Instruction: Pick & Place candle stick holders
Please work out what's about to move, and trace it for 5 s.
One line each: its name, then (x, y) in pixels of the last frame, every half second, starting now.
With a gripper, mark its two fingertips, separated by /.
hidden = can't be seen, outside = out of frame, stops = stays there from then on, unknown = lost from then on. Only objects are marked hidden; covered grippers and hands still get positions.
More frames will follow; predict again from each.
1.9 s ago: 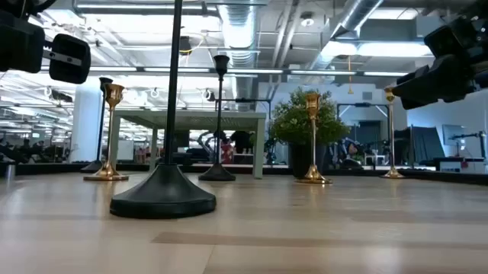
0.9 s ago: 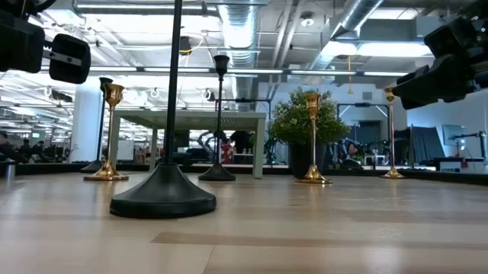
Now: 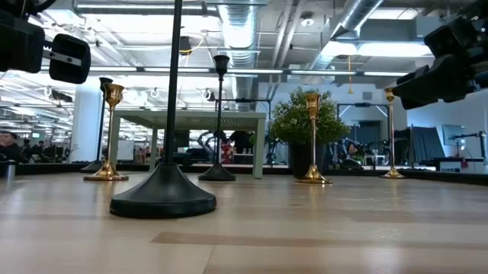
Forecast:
robot's left gripper: (19, 40)/(16, 39) (19, 40)/(16, 39) (19, 40)/(16, 39) (19, 39)/(16, 38) (20, 36)/(17, 35) (20, 33)/(17, 32) (23, 24)/(20, 23) (109, 27)/(108, 27) (110, 39)/(110, 38) (122, 1)/(122, 1) (113, 21)/(113, 21)
robot's right gripper: (394, 94)/(394, 94) (394, 94)/(394, 94) (394, 93)/(394, 93) (394, 93)/(394, 93) (392, 89)/(392, 89) (392, 87)/(392, 87) (391, 83)/(391, 83) (387, 65)/(387, 65) (383, 74)/(383, 74) stops

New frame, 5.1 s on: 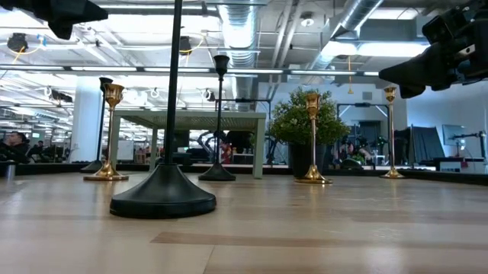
robot's left gripper: (110, 19)/(110, 19) (114, 20)/(114, 20) (122, 32)/(122, 32) (125, 34)/(125, 34) (120, 28)/(120, 28) (116, 31)/(116, 31) (111, 29)/(111, 29) (119, 15)/(119, 15) outside (166, 36)/(166, 36) (140, 38)/(140, 38)

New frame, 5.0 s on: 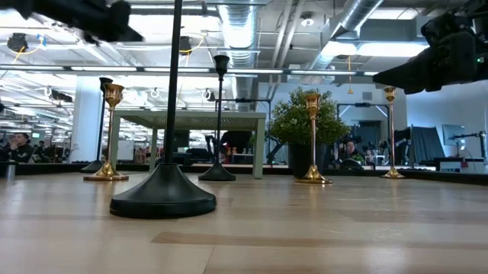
robot's left gripper: (140, 38)/(140, 38) (94, 48)/(94, 48) (101, 55)/(102, 55) (102, 60)/(102, 60) (99, 61)/(104, 61) (92, 61)/(104, 62) (93, 62)/(103, 63) (93, 63)/(102, 64) (101, 75)/(109, 76) (102, 76)/(108, 77) (112, 76)/(115, 76)
robot's right gripper: (373, 79)/(373, 79) (373, 81)/(373, 81) (374, 81)/(374, 81) (374, 81)/(374, 81) (374, 81)/(374, 81) (374, 81)/(374, 81) (374, 81)/(374, 81) (374, 81)/(374, 81) (374, 81)/(374, 81) (376, 92)/(376, 92) (375, 91)/(375, 91)

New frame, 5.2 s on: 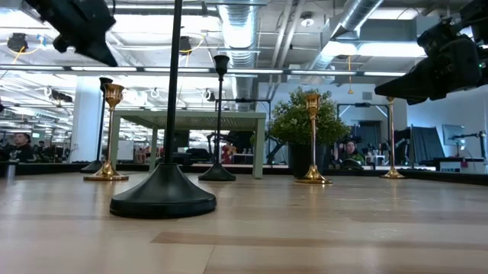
robot's left gripper: (114, 65)/(115, 65) (109, 30)/(109, 29) (100, 34)/(100, 34) (99, 34)/(99, 34) (97, 42)/(97, 42) (90, 55)/(90, 55) (91, 76)/(94, 77) (87, 83)/(99, 87) (88, 100)/(101, 107) (92, 114)/(104, 120) (102, 116)/(108, 118)

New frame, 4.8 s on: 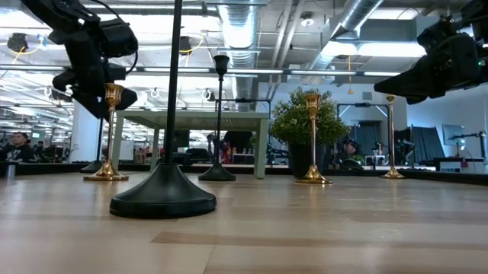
black candlestick holder: (99, 126) (101, 126) (102, 114) (110, 85) (128, 64) (149, 69) (171, 73) (172, 76) (173, 81) stops
robot's left gripper: (99, 116)/(108, 120) (105, 116)/(107, 117) (101, 102)/(101, 102) (105, 70)/(105, 70) (142, 52)/(142, 52) (165, 57)/(165, 57) (175, 64)/(175, 64) (177, 65)/(178, 65) (177, 70)/(177, 70) (176, 75)/(177, 75) (171, 74)/(177, 74)

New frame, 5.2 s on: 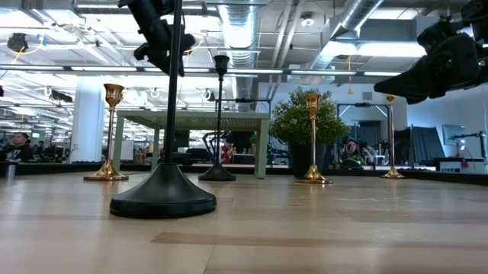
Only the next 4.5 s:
robot's left gripper: (173, 74)/(182, 74) (173, 74)/(185, 73) (172, 74)/(187, 73) (167, 56)/(182, 53) (161, 27)/(173, 11) outside outside outside outside outside

